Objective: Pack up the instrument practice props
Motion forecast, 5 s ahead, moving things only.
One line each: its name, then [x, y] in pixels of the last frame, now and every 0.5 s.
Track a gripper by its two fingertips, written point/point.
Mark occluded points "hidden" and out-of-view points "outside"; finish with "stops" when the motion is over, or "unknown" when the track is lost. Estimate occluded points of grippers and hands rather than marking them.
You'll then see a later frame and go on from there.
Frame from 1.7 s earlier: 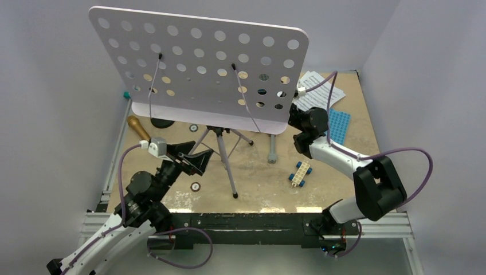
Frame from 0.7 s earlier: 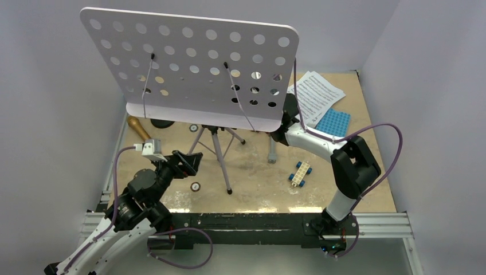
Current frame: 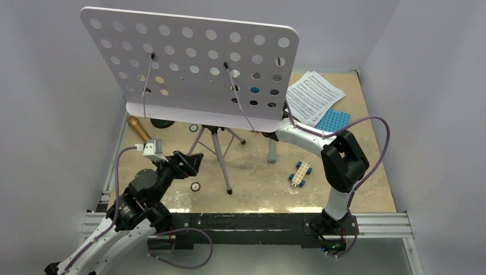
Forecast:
lilac perforated music stand: [197, 84] [203, 83] [208, 82] [215, 84] [224, 91] [232, 97] [235, 98] [232, 98] stops
robot's left gripper: [184, 154]/[202, 153] [184, 153]/[202, 153] [194, 142]/[211, 146] [207, 132]/[223, 144] [221, 133]/[235, 148] [230, 138]/[240, 151] [227, 148]/[237, 159] [217, 139]/[229, 156] [232, 137]/[245, 153] [242, 139]/[249, 150] [240, 143]/[248, 156]
robot's right gripper: [200, 119]/[198, 109] [200, 119]/[200, 114] [207, 121]/[206, 116] [213, 125]/[211, 120] [216, 128]/[215, 123] [224, 132]/[223, 126] [228, 132]/[228, 127] [225, 131]/[225, 126] [223, 129]/[224, 124] [224, 130]/[224, 125] [223, 135]/[223, 130]

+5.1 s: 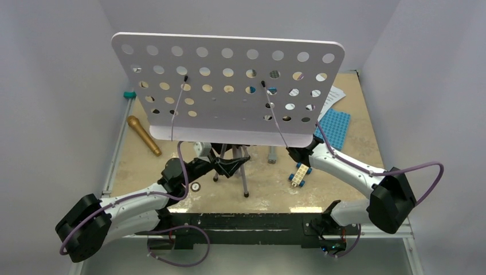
lilac perforated music stand: [228, 100] [226, 103] [219, 94] [216, 93] [243, 84] [250, 81] [248, 84] [247, 93] [246, 104] [246, 115] [237, 118]
robot's left gripper: [238, 142]/[247, 157] [240, 145]/[246, 157] [238, 144]/[245, 155] [237, 147]/[245, 159] [233, 146]/[241, 159] [236, 149]/[244, 160] [236, 150]/[242, 158] [238, 156]/[244, 161] stops
robot's right gripper: [223, 134]/[223, 129] [223, 138]/[223, 129] [219, 136]/[218, 126] [218, 133]/[217, 129] [225, 125]/[225, 121] [231, 120]/[231, 118] [232, 117]/[232, 117] [232, 124]/[233, 125] [234, 133]/[234, 134] [236, 135]/[237, 136] [240, 134]/[243, 139]

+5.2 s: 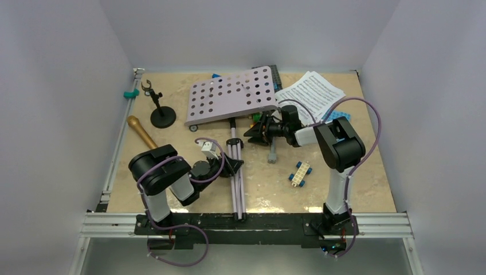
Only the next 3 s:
robot's left gripper: [236, 159]/[243, 160] [234, 158]/[245, 161] [227, 156]/[239, 160] [217, 149]/[233, 153] [231, 170]/[239, 172] [218, 159]/[232, 161] [174, 156]/[195, 147]
robot's right gripper: [244, 135]/[248, 140] [250, 138]/[256, 142] [257, 157]/[265, 156] [247, 175]/[255, 169] [244, 177]/[252, 173] [248, 171]/[258, 165] [278, 146]/[293, 144]

